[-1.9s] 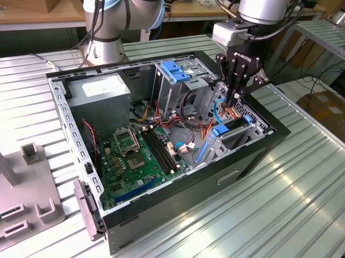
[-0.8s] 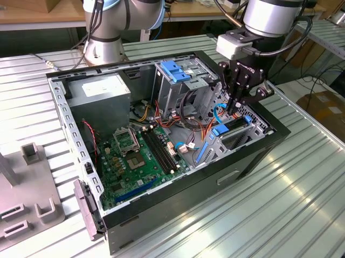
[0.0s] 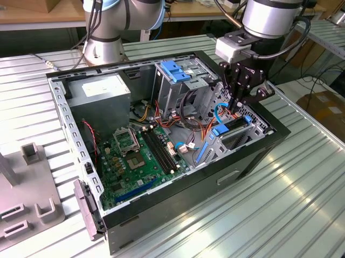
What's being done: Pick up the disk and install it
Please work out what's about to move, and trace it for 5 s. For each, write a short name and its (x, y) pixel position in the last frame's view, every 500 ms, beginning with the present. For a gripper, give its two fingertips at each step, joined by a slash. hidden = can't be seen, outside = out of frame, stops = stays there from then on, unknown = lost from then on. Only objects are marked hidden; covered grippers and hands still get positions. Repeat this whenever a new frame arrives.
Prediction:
gripper: (233, 108)/(235, 110) (232, 109)/(234, 110) (233, 110)/(235, 112) (233, 112)/(235, 114) (234, 114)/(236, 116) (234, 115)/(236, 117) stops

